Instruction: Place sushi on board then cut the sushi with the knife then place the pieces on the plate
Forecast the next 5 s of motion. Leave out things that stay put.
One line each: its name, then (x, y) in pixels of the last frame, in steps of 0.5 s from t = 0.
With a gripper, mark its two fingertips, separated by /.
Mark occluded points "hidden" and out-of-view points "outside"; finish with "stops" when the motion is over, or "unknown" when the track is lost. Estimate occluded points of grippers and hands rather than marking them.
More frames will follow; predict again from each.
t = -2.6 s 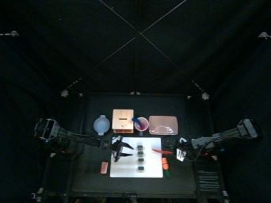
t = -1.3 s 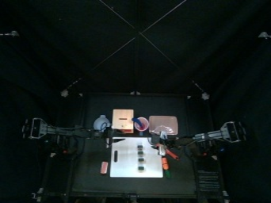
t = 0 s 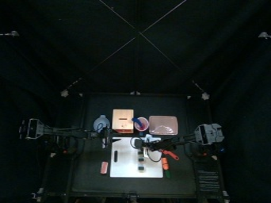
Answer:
green sushi roll piece: (140, 147) hidden (152, 128) (154, 127) stops
green sushi roll piece: (141, 154) (141, 154) (141, 154) (141, 154) (141, 154) (141, 154) (141, 154) (145, 146) (150, 137) (158, 128) (160, 128)
robot's right gripper: (141, 150)/(142, 143) (146, 144)/(147, 139) (154, 132)/(156, 127) (154, 129)/(158, 123) (150, 134)/(153, 126) (142, 153)/(143, 144) (141, 156)/(142, 147) (141, 155)/(141, 150) (151, 140)/(152, 135) (160, 129)/(163, 125) (159, 129)/(163, 124)

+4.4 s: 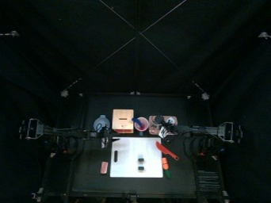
green sushi roll piece: (141, 161) (141, 161) (141, 161) (141, 161) (141, 161) (143, 156) (155, 136) (164, 129) (168, 128) hidden hidden
robot's right gripper: (160, 129)/(163, 125) (159, 130)/(163, 124) (150, 141)/(152, 134) (142, 161)/(142, 152) (142, 164)/(142, 155) (143, 160)/(144, 154) (155, 137)/(157, 132) (167, 129)/(170, 125) (167, 130)/(171, 126) (165, 129)/(170, 124) (152, 145)/(154, 137)

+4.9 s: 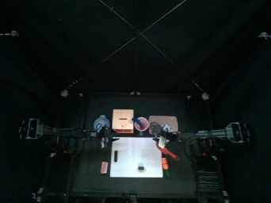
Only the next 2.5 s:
green sushi roll piece: (141, 169) (141, 169) (141, 169) (141, 169) (143, 154) (153, 127)
robot's right gripper: (154, 140)/(156, 133) (146, 164)/(146, 155) (143, 171)/(143, 163) (142, 171)/(143, 163) (145, 158)/(146, 152) (156, 128)/(159, 124)

